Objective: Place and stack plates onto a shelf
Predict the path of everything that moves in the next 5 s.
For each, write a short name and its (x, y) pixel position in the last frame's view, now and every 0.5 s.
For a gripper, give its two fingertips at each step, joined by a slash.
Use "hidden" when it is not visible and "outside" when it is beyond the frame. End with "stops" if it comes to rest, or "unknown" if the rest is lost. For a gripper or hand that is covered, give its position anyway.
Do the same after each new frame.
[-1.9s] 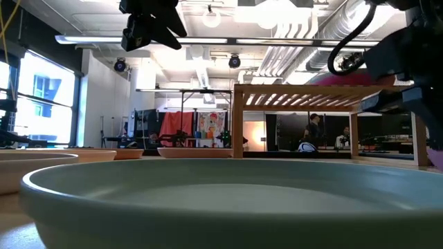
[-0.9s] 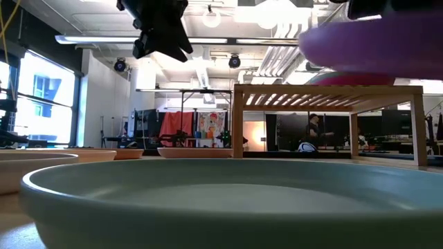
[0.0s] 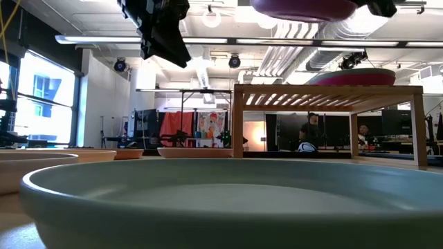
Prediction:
purple plate: (305, 6) (315, 25) (334, 52) (341, 67) (351, 69) (355, 73) stops
pale pink plate: (195, 152) (195, 152) (195, 152) (195, 152) (195, 152) (195, 152) (195, 152) (195, 152) (195, 152) (195, 152) (189, 144)
robot's left gripper: (186, 67)/(189, 62) (180, 76)/(182, 72) (179, 79)/(182, 76) (178, 82)/(180, 80) (177, 84)/(179, 82) (177, 84)/(180, 82) (177, 85)/(179, 83) (179, 113)/(179, 112) (180, 138)/(179, 138) (182, 151)/(180, 153) (178, 157)/(177, 158)
robot's right gripper: (332, 18)/(332, 18) (350, 26)/(350, 26) (366, 45)/(366, 45) (371, 58)/(371, 58) (380, 59)/(380, 59) (379, 59)/(385, 60) (356, 50)/(364, 54) (319, 22)/(324, 30) (312, 14)/(315, 22) stops

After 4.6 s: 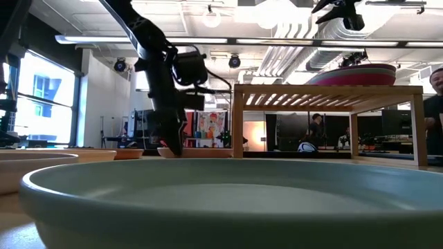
pale pink plate: (195, 152) (187, 141) (179, 131) (177, 95) (182, 60) (185, 49) (191, 64) (200, 53) (213, 42) (219, 41) (227, 47)
robot's left gripper: (180, 156)/(179, 157) (178, 157)/(177, 158) (176, 131)/(176, 132) (167, 87)/(167, 87) (160, 53)/(160, 53) (149, 49)/(149, 49) (153, 66)/(153, 66) (168, 56)/(168, 56) (181, 47)/(181, 47) (182, 47)/(180, 49) (184, 47)/(178, 50)
robot's right gripper: (312, 14)/(315, 22) (312, 17)/(316, 24) (305, 7)/(307, 15) outside outside (253, 19)/(259, 28) (245, 42)/(252, 49) (246, 42)/(253, 50) (250, 46)/(251, 48) (250, 47)/(251, 47) (256, 51)/(256, 51)

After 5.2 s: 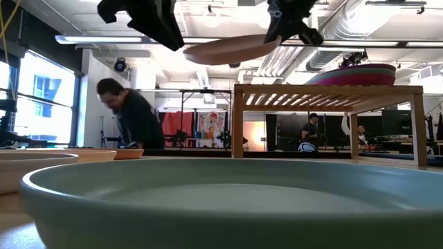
pale pink plate: (232, 50) (270, 31) (302, 27) (334, 26) (339, 39) (344, 52) (349, 64) (352, 66) (354, 68) stops
robot's left gripper: (183, 47)/(179, 50) (184, 49)/(182, 53) (189, 53)/(190, 57) (184, 62)/(186, 66) (177, 69)/(178, 73) (177, 77)/(178, 80) (176, 78)/(178, 81) (175, 79)/(176, 82) (175, 79)/(176, 82) (173, 80)/(175, 83) (155, 95)/(157, 96)
robot's right gripper: (265, 50)/(265, 50) (299, 31)/(299, 31) (333, 30)/(333, 30) (361, 23)/(361, 23) (369, 39)/(369, 39) (379, 56)/(379, 56) (379, 64)/(379, 64) (375, 63)/(382, 66) (377, 46)/(387, 51) (373, 40)/(383, 46) outside/(327, 6)

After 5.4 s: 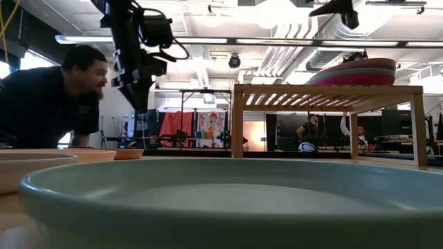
orange plate: (108, 154) (108, 154) (108, 154) (108, 154) (108, 154) (118, 145) (161, 102) (204, 58) (223, 44) (219, 50) (216, 52)
robot's left gripper: (140, 113)/(144, 113) (125, 130)/(130, 131) (120, 144)/(126, 144) (114, 155)/(120, 156) (115, 158)/(117, 159) (133, 142)/(133, 142) (168, 96)/(168, 96) (202, 55)/(202, 55) (212, 47)/(212, 47) (194, 56)/(194, 56) (183, 53)/(183, 53)
robot's right gripper: (304, 5)/(307, 15) (290, 15)/(293, 25) (290, 15)/(293, 25) (290, 15)/(293, 25) (290, 15)/(293, 25) (290, 15)/(293, 25) (290, 16)/(293, 25) (285, 8)/(288, 17) outside/(288, 7) (267, 14)/(271, 23) (256, 37)/(261, 46)

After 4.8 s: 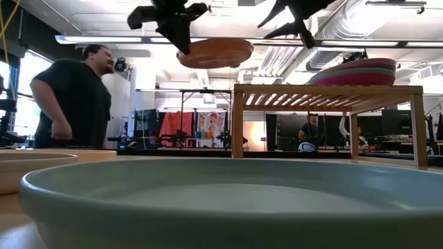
orange plate: (215, 53) (216, 51) (220, 49) (224, 49) (226, 49) (237, 47) (251, 46) (262, 50) (269, 61) (273, 73) (276, 78)
robot's right gripper: (258, 28)/(263, 37) (252, 44)/(258, 53) (254, 50)/(257, 54) (257, 56)/(258, 56) (259, 58)/(259, 58) (269, 61)/(269, 61) (282, 57)/(282, 57) (287, 57)/(287, 57) (288, 59)/(288, 59) (287, 76)/(287, 76) (290, 80)/(290, 80)

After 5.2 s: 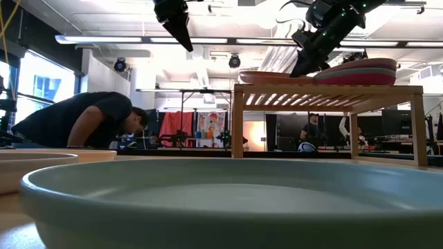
peach plate: (57, 157) (57, 157) (57, 157) (57, 157) (57, 157) (57, 157) (57, 157) (57, 157) (55, 157) (60, 155) (66, 154)
robot's left gripper: (191, 51)/(191, 52) (191, 51)/(191, 52) (191, 51)/(191, 52) (187, 54)/(187, 53) (159, 73)/(163, 71) (118, 104)/(123, 103) (110, 119)/(117, 118) (95, 137)/(103, 136) (82, 157)/(90, 157) (75, 164)/(76, 164) (92, 141)/(92, 141)
robot's right gripper: (291, 80)/(291, 80) (291, 80)/(291, 80) (288, 77)/(288, 78) (279, 65)/(282, 68) (271, 27)/(272, 33) (264, 16)/(265, 23) (258, 5)/(259, 12) stops

